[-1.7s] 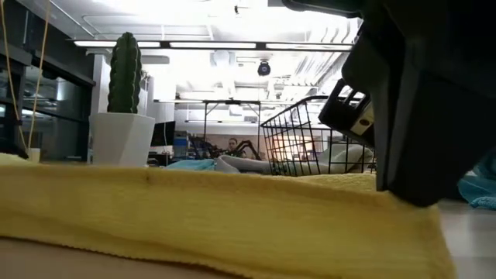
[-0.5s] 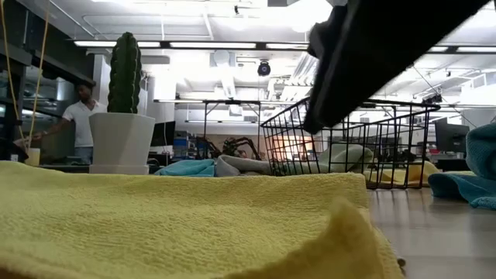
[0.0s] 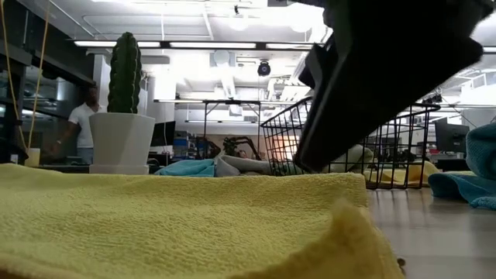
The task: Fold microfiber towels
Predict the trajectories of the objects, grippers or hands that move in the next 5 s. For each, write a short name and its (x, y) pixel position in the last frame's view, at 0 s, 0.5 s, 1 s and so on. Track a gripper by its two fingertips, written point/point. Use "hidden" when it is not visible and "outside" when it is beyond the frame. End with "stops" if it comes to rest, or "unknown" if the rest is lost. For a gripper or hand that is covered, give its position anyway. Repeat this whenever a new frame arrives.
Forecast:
yellow microfiber towel: (194, 221) (206, 219) (210, 209) (208, 193) stops
robot's left gripper: outside outside (26, 83)/outside (45, 80)/(11, 82) outside outside outside outside outside outside outside
robot's right gripper: (307, 166)/(302, 166) (296, 198)/(296, 198) (367, 223)/(367, 223) (326, 148)/(326, 148) (215, 33)/(215, 33) (213, 21)/(213, 21) outside outside stops

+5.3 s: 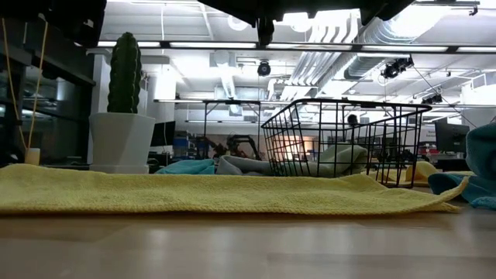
yellow microfiber towel: (209, 193) (209, 193) (209, 193) (206, 193) (206, 193) (208, 195) (212, 196) (217, 197) (229, 201) stops
robot's left gripper: outside (85, 108)/(70, 97) (56, 174)/(41, 170) (81, 142)/(63, 135) (52, 156)/(32, 151) (27, 186)/(1, 187) (24, 181)/outside (26, 181)/(1, 183) (19, 182)/outside stops
robot's right gripper: outside (199, 1)/(199, 1) (199, 2)/(199, 2) (199, 4)/(199, 4) (199, 6)/(199, 6) outside (317, 157)/(317, 157) (353, 220)/(353, 220) (392, 155)/(392, 155) (390, 143)/(390, 143) (371, 163)/(370, 164)

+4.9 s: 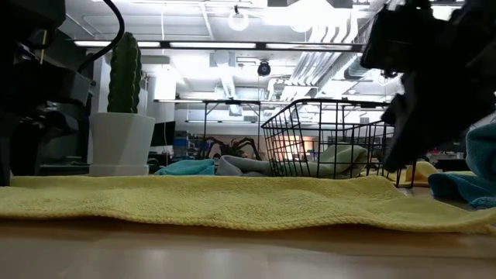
yellow microfiber towel: (229, 201) (229, 201) (226, 200) (218, 197) (212, 187) (229, 174) (225, 163) (225, 170) (227, 177) (226, 182) (221, 185)
robot's left gripper: (22, 182)/outside (23, 181)/outside (23, 181)/outside (19, 181)/(5, 182) (44, 137)/(44, 137) (36, 117)/(36, 117) (55, 117)/(55, 117) (58, 142)/(58, 142) (16, 179)/(16, 179) outside outside
robot's right gripper: (385, 170)/(385, 170) (366, 164)/(361, 164) (374, 203)/(368, 200) (368, 201)/(368, 200) (365, 161)/(365, 161) (390, 122)/(390, 122) (377, 112)/(377, 112) (394, 149)/(394, 149) (424, 171)/(424, 171) (428, 177)/(428, 177) (429, 180)/(429, 180)

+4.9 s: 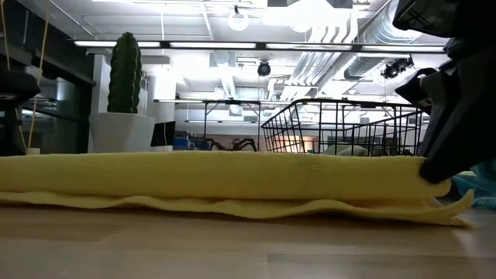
yellow microfiber towel: (221, 184) (219, 188) (220, 193) (222, 196) (222, 196) (217, 197) (209, 196) (207, 196) (209, 198) stops
robot's right gripper: (429, 179)/(429, 179) (433, 182)/(429, 182) outside/(473, 184) (431, 120)/(397, 136) (345, 139)/(333, 151) (358, 196)/(342, 194) (392, 223)/(372, 212) (410, 146)/(402, 153) (370, 154)/(400, 172) (371, 210)/(412, 229) (386, 220)/(392, 222)

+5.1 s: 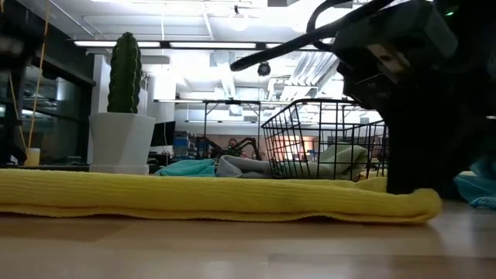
yellow microfiber towel: (211, 198) (240, 186) (225, 177) (208, 169) (186, 163) (157, 166) (116, 155) (101, 171) (100, 173) (101, 176) (101, 179)
robot's left gripper: outside outside (8, 104)/(8, 104) outside outside outside outside outside outside outside (66, 92)/(66, 92)
robot's right gripper: (383, 218)/(384, 218) (438, 157)/(438, 157) (401, 91)/(401, 91) (302, 34)/(302, 34) (244, 40)/(244, 40) (165, 83)/(165, 83) (66, 81)/(66, 81) (23, 123)/(25, 124) (9, 86)/(55, 118) (132, 141)/(162, 142) (137, 161)/(158, 163)

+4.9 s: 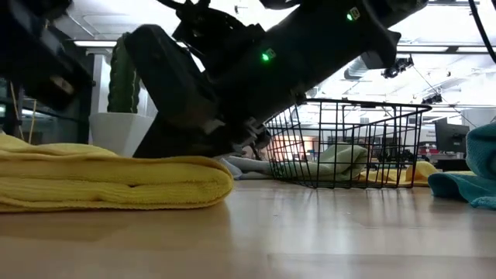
yellow microfiber towel: (101, 178) (104, 183) (105, 184) (105, 184) (134, 165) (180, 134) (255, 109) (304, 94) (318, 103) (337, 135) (349, 154)
robot's left gripper: (62, 58)/(62, 58) outside outside outside outside outside outside outside outside outside outside
robot's right gripper: (137, 162)/(159, 164) (142, 115)/(162, 122) (210, 140)/(233, 157) (165, 163)/(213, 201) (163, 186)/(188, 205) (246, 110)/(247, 111) (288, 83)/(288, 83) (358, 77)/(358, 77) (354, 115)/(354, 115) (363, 133)/(363, 133) (375, 130)/(376, 130)

